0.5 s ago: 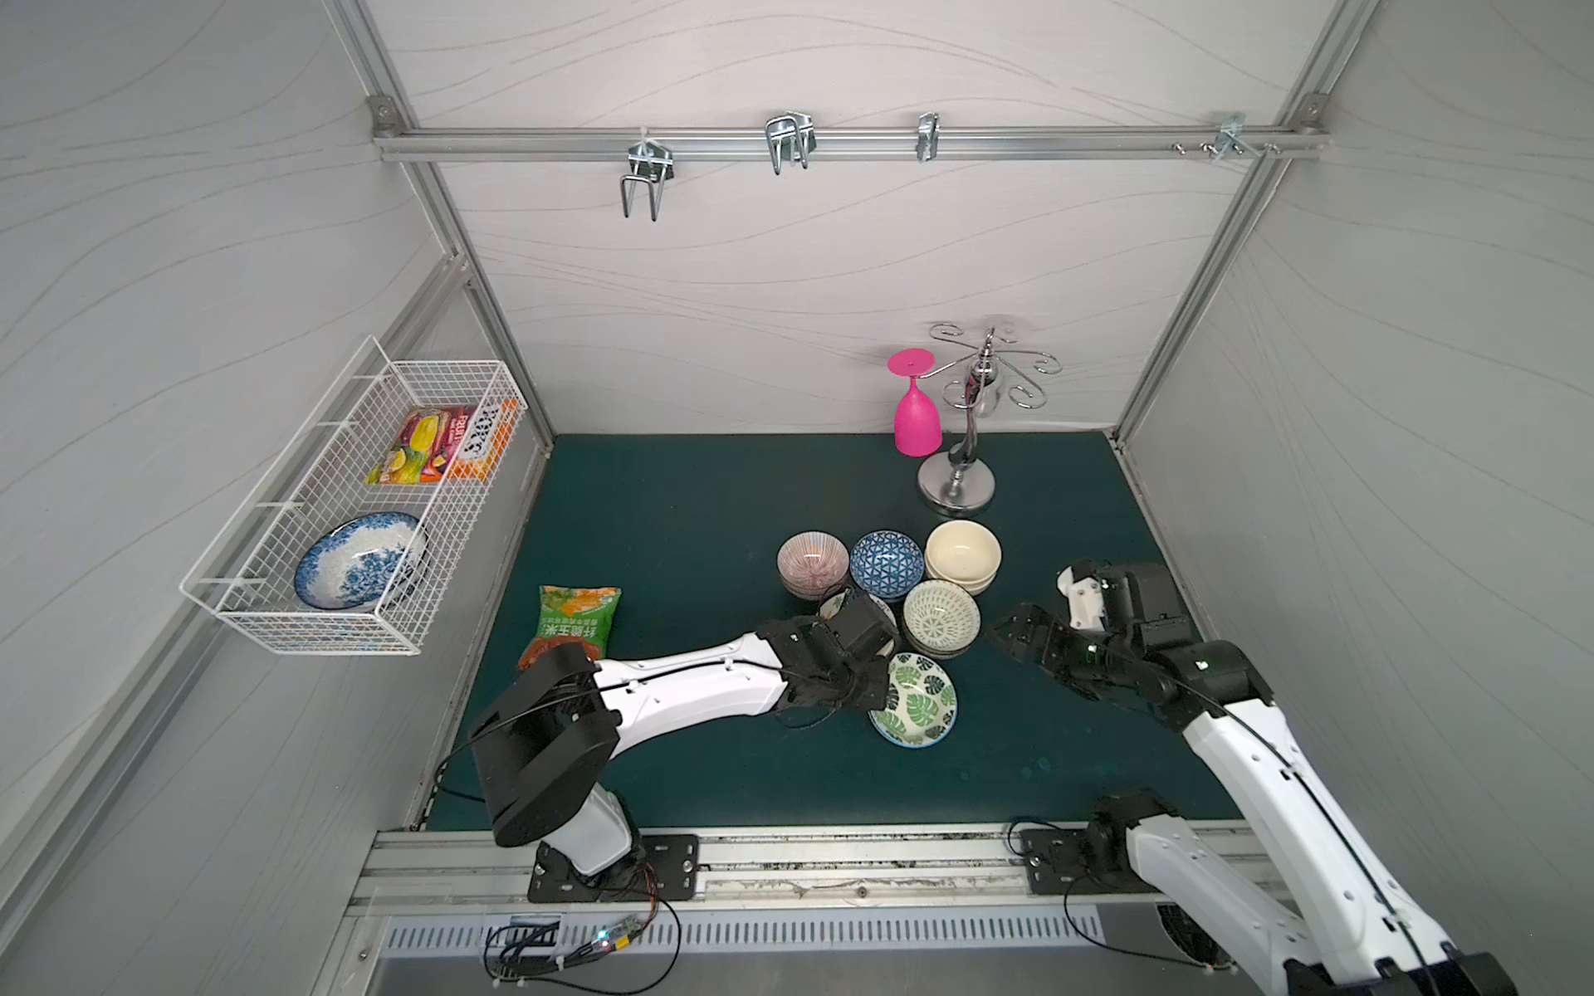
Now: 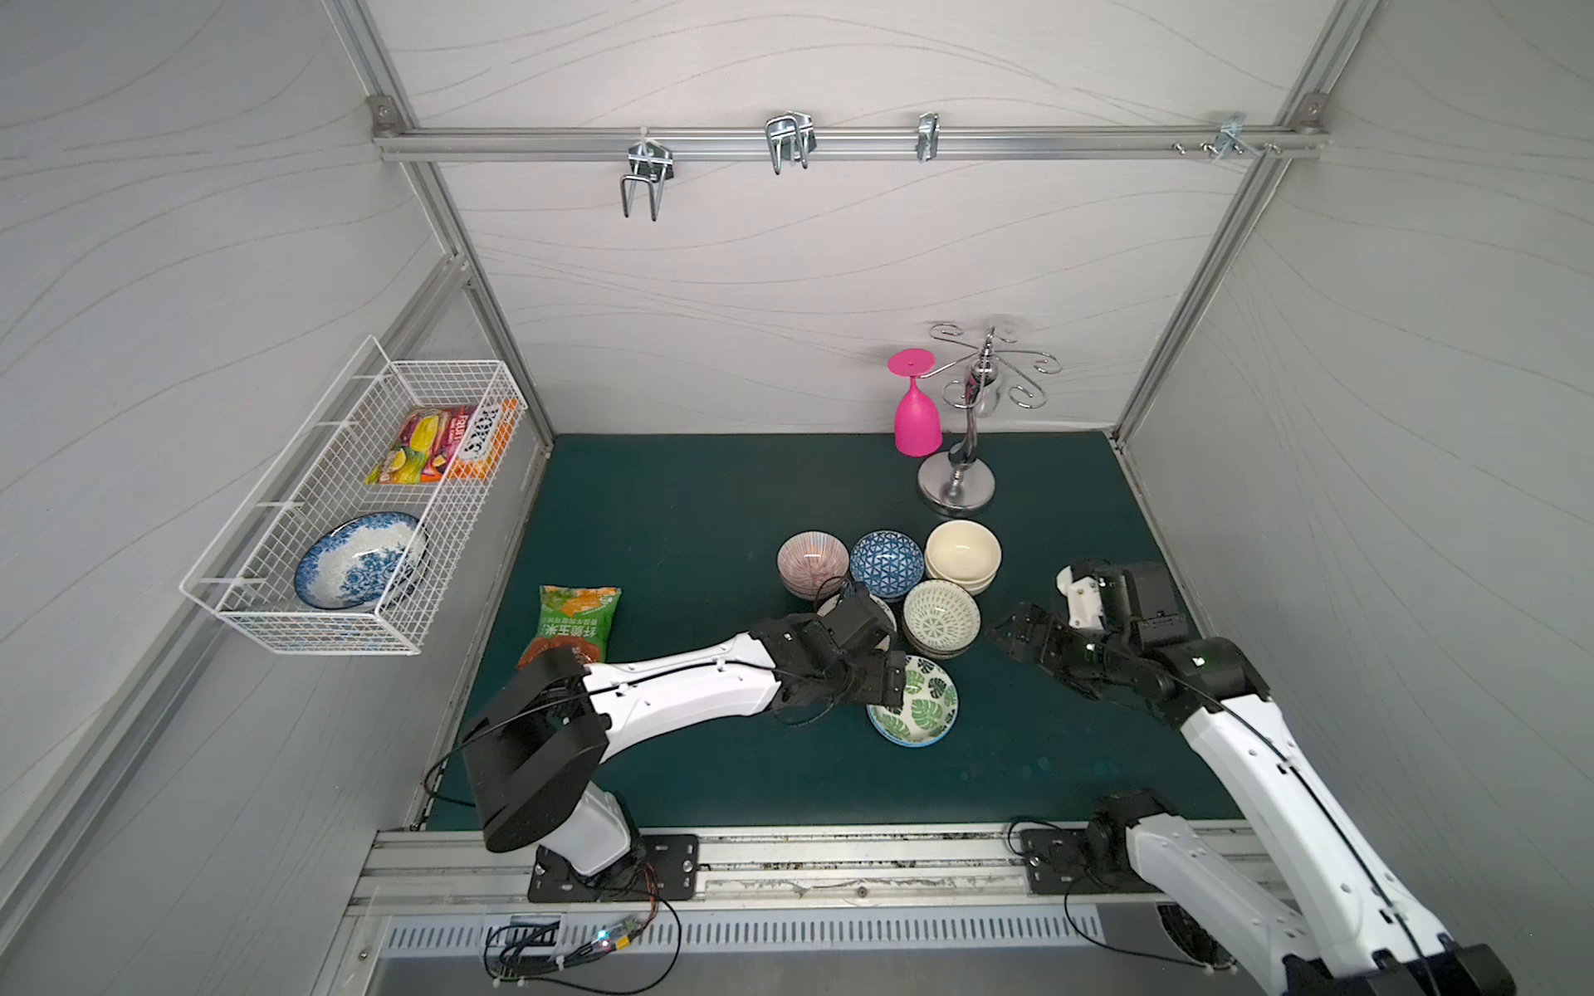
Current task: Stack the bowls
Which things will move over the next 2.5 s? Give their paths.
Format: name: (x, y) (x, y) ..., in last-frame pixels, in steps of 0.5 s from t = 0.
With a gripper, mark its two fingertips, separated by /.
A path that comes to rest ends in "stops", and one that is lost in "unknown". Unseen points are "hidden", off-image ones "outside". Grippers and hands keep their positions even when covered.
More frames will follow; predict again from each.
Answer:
left gripper: (887, 707)/(904, 677) (787, 660)/(785, 620) (658, 632)/(665, 605) (664, 617)/(667, 591) (679, 609)/(679, 583) (682, 605)/(682, 578)
right gripper: (1001, 640)/(1016, 615) (1021, 603)/(1034, 578) (1041, 620)/(1041, 590) (1041, 624)/(1041, 597) (1037, 599)/(1039, 574) (1034, 593)/(1036, 568)

